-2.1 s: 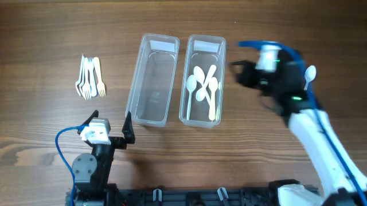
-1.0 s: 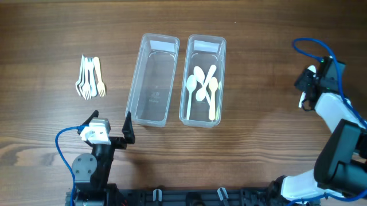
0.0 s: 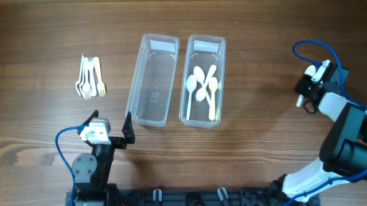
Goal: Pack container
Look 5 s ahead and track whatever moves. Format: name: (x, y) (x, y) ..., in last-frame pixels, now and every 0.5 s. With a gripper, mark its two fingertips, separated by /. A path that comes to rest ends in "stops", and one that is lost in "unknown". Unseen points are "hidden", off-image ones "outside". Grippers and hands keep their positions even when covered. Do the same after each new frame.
white plastic spoon: (306, 84) (303, 82) (302, 84) (256, 71) (216, 64) (204, 77) (206, 85) stops
robot's left gripper: (98, 111)/(128, 113) (98, 111)/(128, 113) (98, 111)/(128, 113) (98, 111)/(128, 113) (98, 111)/(128, 113) (98, 111)/(128, 113) (98, 111)/(128, 113) (98, 111)/(128, 113) (101, 109)/(131, 112) (82, 96)/(117, 97) (97, 85)/(112, 84)
robot's right gripper: (301, 82)/(306, 84) (301, 83)/(302, 84) (300, 84)/(300, 84) (270, 58)/(270, 58) (210, 65)/(210, 65) (201, 75)/(204, 75) (188, 61)/(206, 57) (251, 54)/(276, 62) (255, 61)/(281, 72) (250, 66)/(275, 77) (249, 68)/(274, 79)

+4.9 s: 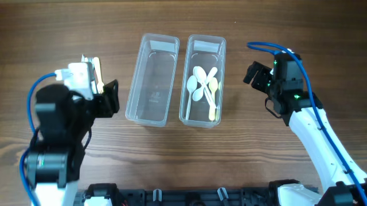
yellow plastic fork: (99, 77) hidden (99, 77) (99, 77) hidden (99, 77) (99, 77) (99, 77) (100, 77) (103, 76) (108, 74)
clear plastic container: (153, 80) (153, 80) (153, 80) (156, 80) (165, 80) stops
robot's left gripper: (92, 82)/(116, 82) (101, 94)/(128, 88) (100, 102)/(121, 94) (112, 107)/(131, 98) (127, 107)/(145, 100) (109, 96)/(122, 89) (89, 81)/(102, 73) (82, 68)/(95, 61) (95, 78)/(107, 72) (103, 81)/(111, 77) (106, 78)/(106, 78)

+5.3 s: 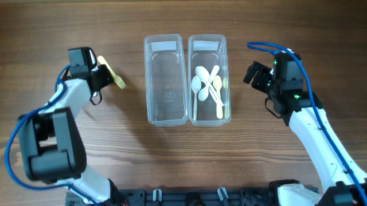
robot's left gripper: (104, 75)/(104, 75) (101, 68)/(113, 61) (119, 71)/(127, 64) (115, 79)/(123, 68) (114, 80)/(121, 72) (115, 81)/(119, 77) (119, 90)/(123, 86) (117, 92)/(127, 82) (115, 90)/(125, 81) (114, 91)/(122, 84) (114, 91)/(121, 85)

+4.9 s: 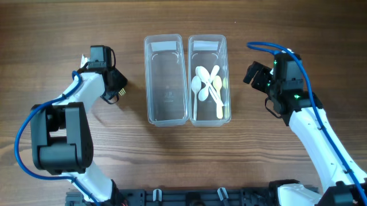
yellow plastic fork: (114, 78) (112, 78) (112, 78) (115, 80) (120, 80) (122, 80) (122, 80) (121, 83) (126, 84) (143, 83) (160, 82)
robot's left gripper: (114, 91)/(121, 84) (114, 90)/(120, 85) (115, 90)/(118, 87) (118, 91)/(121, 88) (119, 85)/(121, 83) (113, 79)/(124, 71) (118, 80)/(128, 75) (123, 83)/(125, 83) (122, 82)/(122, 82) (131, 60)/(131, 60) (163, 68)/(163, 68)

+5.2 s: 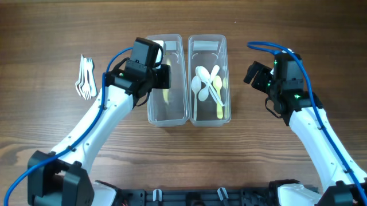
yellow plastic fork: (166, 82) (173, 86) (178, 89) stops
light blue plastic fork: (92, 77) hidden hidden (92, 77) (92, 77) (92, 77) (93, 77) (96, 77) (97, 77) (99, 76) (102, 74)
robot's left gripper: (161, 73)/(169, 73) (150, 64)/(163, 64) (103, 62)/(118, 57) (93, 67)/(109, 61) (93, 70)/(105, 64) (88, 70)/(99, 64) (91, 74)/(102, 68) (98, 74)/(104, 71) (98, 69)/(110, 64) (101, 67)/(107, 64) (101, 65)/(106, 63)

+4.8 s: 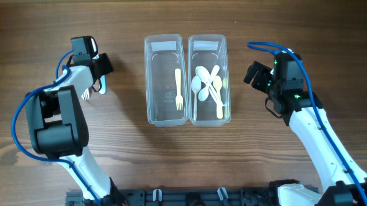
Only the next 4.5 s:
light blue plastic fork: (102, 74) (102, 74) (103, 74) (103, 74) (106, 72) (108, 72) (118, 69) (147, 76) (164, 89) (165, 97)
robot's left gripper: (101, 65)/(106, 63) (95, 55)/(100, 53) (95, 58)/(103, 55) (100, 65)/(108, 62) (104, 62)/(105, 62) (104, 62)/(104, 62) (100, 46)/(101, 46) (157, 59)/(157, 59) (151, 58)/(170, 59) (95, 62)/(116, 59)

